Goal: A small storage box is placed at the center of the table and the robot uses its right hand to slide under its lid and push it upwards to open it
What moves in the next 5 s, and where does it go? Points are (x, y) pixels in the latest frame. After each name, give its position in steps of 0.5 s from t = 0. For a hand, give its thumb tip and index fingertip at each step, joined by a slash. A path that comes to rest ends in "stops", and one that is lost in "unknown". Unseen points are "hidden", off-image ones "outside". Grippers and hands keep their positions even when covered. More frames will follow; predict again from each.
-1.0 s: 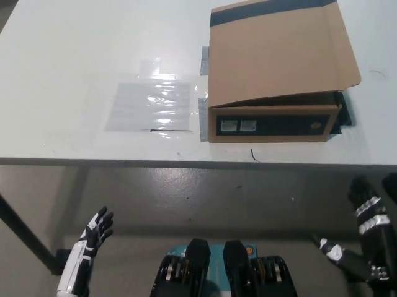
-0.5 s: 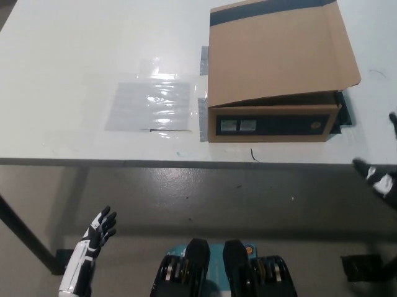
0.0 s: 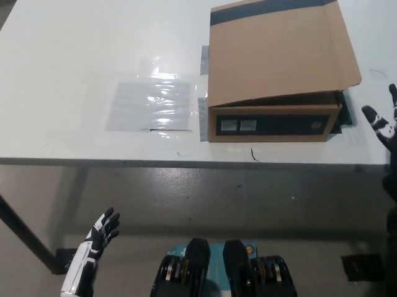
brown cardboard box with hinged lid: (279, 72) (279, 72) (279, 72) (279, 72) (279, 72) (277, 71) (273, 70) (272, 68) (271, 66) (266, 67) (242, 66)
left robot hand: (112, 209)/(118, 215) (113, 210)/(119, 215) (113, 209)/(120, 215) (114, 209)/(121, 214) (115, 207)/(122, 213) (115, 207)/(122, 213) (115, 207)/(122, 212) (115, 207)/(122, 212) (115, 207)/(122, 212) (116, 208)/(123, 214) (120, 207)/(127, 213)
right robot hand: (365, 108)/(392, 86) (354, 90)/(375, 80) (356, 83)/(370, 74) (351, 78)/(367, 63) (349, 73)/(365, 57) (350, 68)/(362, 52) (350, 60)/(354, 45) (352, 30)/(346, 18) (342, 4)/(333, 3) (265, 15)/(259, 24) (163, 14)/(166, 10)

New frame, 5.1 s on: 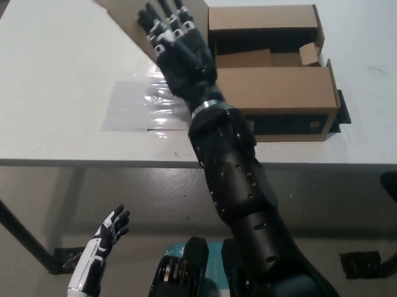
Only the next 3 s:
brown cardboard box with hinged lid: (236, 66) (213, 70) (213, 70) (212, 65) stops
left robot hand: (122, 206)/(128, 212) (125, 200)/(131, 206) (127, 200)/(133, 206) (127, 201)/(133, 207) (127, 202)/(133, 208) (127, 199)/(133, 205) (130, 202)/(136, 208)
right robot hand: (141, 13)/(148, 6) (110, 90)/(140, 50) (112, 103)/(137, 51) (147, 40)/(169, 1) (290, 68)/(316, 4) (335, 229)/(370, 170) (327, 276)/(361, 220)

